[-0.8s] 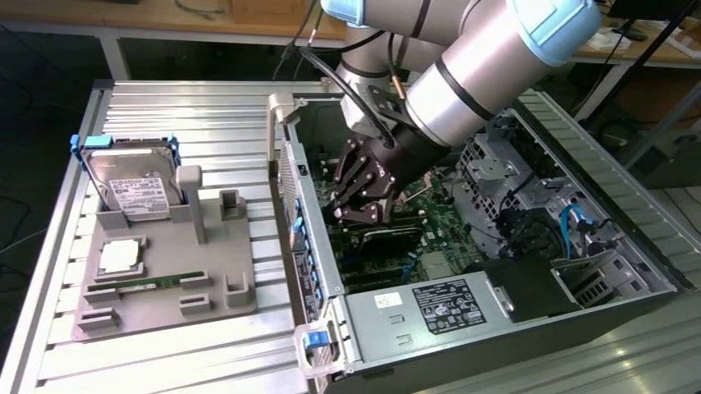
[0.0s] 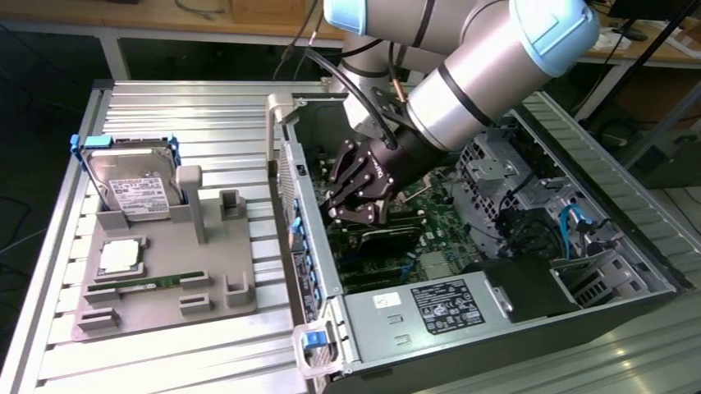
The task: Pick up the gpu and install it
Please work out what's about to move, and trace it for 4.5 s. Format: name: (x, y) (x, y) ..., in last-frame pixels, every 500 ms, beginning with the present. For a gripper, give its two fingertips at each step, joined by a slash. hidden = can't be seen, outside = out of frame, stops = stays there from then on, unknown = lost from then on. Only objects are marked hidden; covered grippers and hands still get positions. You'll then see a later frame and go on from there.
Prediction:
gripper: (321, 217)/(321, 218) (323, 221)/(323, 221) (324, 221)/(324, 221) (325, 221)/(325, 221) (325, 218)/(326, 219) (329, 212)/(329, 212) (332, 210)/(332, 211) (334, 212)/(334, 213) stops

